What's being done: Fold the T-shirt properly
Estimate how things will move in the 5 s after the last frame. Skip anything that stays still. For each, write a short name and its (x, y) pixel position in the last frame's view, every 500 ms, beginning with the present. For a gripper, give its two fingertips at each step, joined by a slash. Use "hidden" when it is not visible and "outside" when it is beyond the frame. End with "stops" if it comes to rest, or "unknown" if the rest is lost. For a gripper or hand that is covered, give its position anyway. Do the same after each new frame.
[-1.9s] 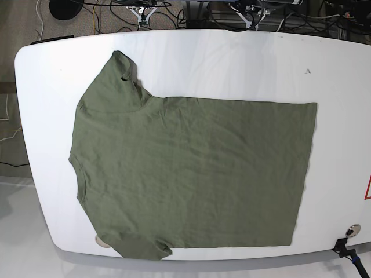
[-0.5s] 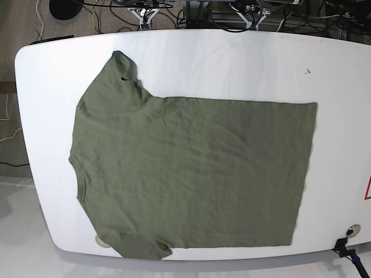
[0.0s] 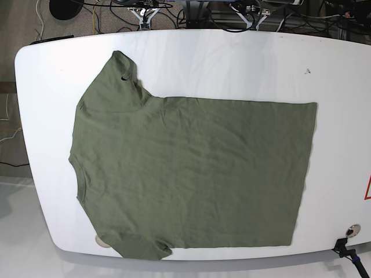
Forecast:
robot's left gripper: (248, 13)/(248, 13) (248, 16)/(248, 16) (249, 16)/(248, 16) (249, 17)/(249, 17) (250, 15)/(250, 15) (251, 14)/(251, 14) outside outside outside (278, 1)/(277, 1) (287, 26)/(287, 26)
robot's right gripper: (151, 7)/(150, 7) (150, 8)/(149, 8) (149, 8)/(148, 8) (148, 10)/(148, 10) (148, 8)/(148, 8) (146, 7)/(145, 7) outside outside outside outside (101, 24)/(101, 24)

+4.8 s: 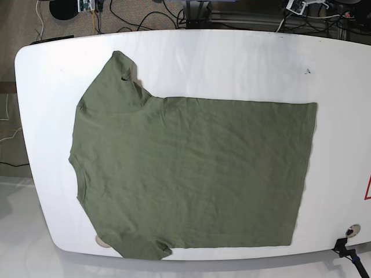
robot's left gripper: (283, 17)/(283, 17) (288, 46)/(288, 46) (297, 89)/(295, 88) (312, 85)/(302, 80) (318, 97)/(296, 87) (322, 101)/(299, 92) (321, 103)/(299, 95) (321, 103)/(299, 95) (322, 105)/(299, 98) stops
robot's right gripper: (99, 15)/(99, 15) (99, 52)/(99, 52) (84, 92)/(77, 92) (75, 97)/(64, 97) (88, 97)/(78, 99) (104, 95)/(94, 98) (104, 88)/(95, 91) (104, 87)/(103, 87) (115, 85)/(106, 88) (122, 97)/(116, 99) (124, 100)/(123, 100)

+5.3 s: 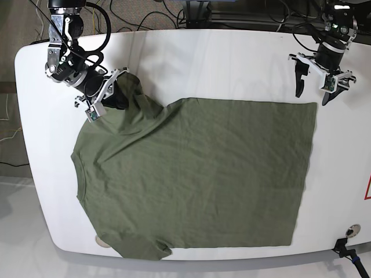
robot's left gripper: (323, 105)/(300, 98) (321, 106)/(300, 99) (323, 110)/(301, 104) (322, 115)/(301, 109) (327, 115)/(305, 111) (327, 115)/(305, 113) (327, 116)/(305, 113) (327, 116)/(305, 113) (327, 116)/(305, 113) (327, 116)/(305, 113) (332, 121)/(310, 119)
robot's right gripper: (127, 108)/(127, 109) (124, 113)/(118, 116) (126, 113)/(117, 117) (122, 109)/(112, 113) (110, 106)/(100, 108) (109, 98)/(100, 98) (107, 84)/(99, 83) (112, 79)/(102, 77) (122, 82)/(105, 80) (136, 87)/(119, 86) (129, 88)/(129, 88)

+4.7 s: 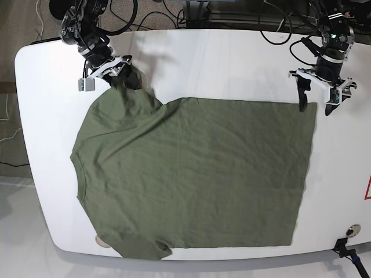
olive green T-shirt: (186, 168) (186, 168) (185, 167) (185, 167) (186, 167) (186, 166) (187, 166) (188, 162) (190, 145) (190, 125) (190, 132)
robot's left gripper: (327, 116)/(305, 113) (337, 122)/(316, 123) (337, 114)/(319, 119) (319, 114)/(303, 120) (308, 123)/(292, 130) (304, 128)/(289, 134) (300, 132)/(299, 132) (302, 119)/(302, 119) (294, 87)/(294, 87) (292, 63)/(291, 63) (292, 102)/(292, 102)
robot's right gripper: (134, 90)/(123, 89) (129, 88)/(129, 88) (129, 88)/(128, 88) (129, 88)/(129, 88) (129, 88)/(129, 87) (129, 88)/(129, 88) (129, 87)/(129, 87) (126, 83)/(126, 83) (124, 60)/(124, 60) (124, 42)/(123, 42) (116, 79)/(115, 79)

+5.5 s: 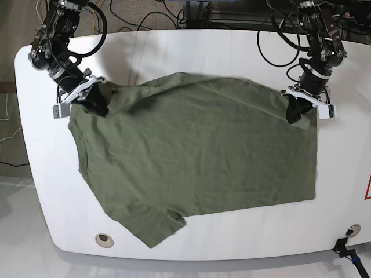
olive green T-shirt: (190, 148) (192, 160) (194, 167) stops
robot's left gripper: (294, 124)/(293, 124) (298, 153)/(298, 153) (307, 165)/(307, 165) (305, 164)/(305, 164) (308, 167)/(304, 168) (332, 170)/(313, 173) (335, 147)/(313, 146) (333, 137)/(311, 136) (332, 136)/(310, 135) (337, 135)/(316, 135) (337, 135)/(316, 136)
robot's right gripper: (105, 114)/(105, 115) (111, 144)/(111, 144) (114, 153)/(113, 153) (115, 155)/(114, 155) (113, 154)/(113, 154) (112, 153)/(93, 156) (97, 129)/(76, 133) (100, 116)/(82, 118) (91, 114)/(73, 113) (97, 115)/(80, 114) (94, 113)/(93, 113)

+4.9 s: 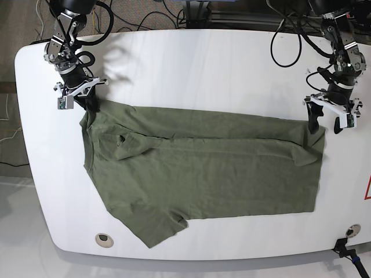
olive green T-shirt: (194, 167) (194, 167) (194, 167) (194, 167) (198, 150) (202, 129) (206, 108) (209, 106) (209, 107) (211, 108) (213, 111)
robot's left gripper: (337, 135)/(315, 135) (333, 134)/(314, 137) (333, 133)/(315, 136) (318, 140)/(317, 140) (320, 119)/(318, 119) (327, 77)/(326, 77) (330, 70)/(329, 70) (337, 70)/(336, 70) (339, 73)/(333, 71) (363, 94)/(339, 88) (351, 105)/(326, 100)
robot's right gripper: (94, 112)/(93, 112) (94, 112)/(93, 112) (94, 112)/(93, 112) (94, 112)/(93, 112) (94, 99)/(93, 99) (99, 63)/(98, 63) (97, 51)/(96, 52) (97, 55)/(94, 56) (97, 55)/(94, 56) (94, 70)/(90, 70) (92, 90)/(88, 91)

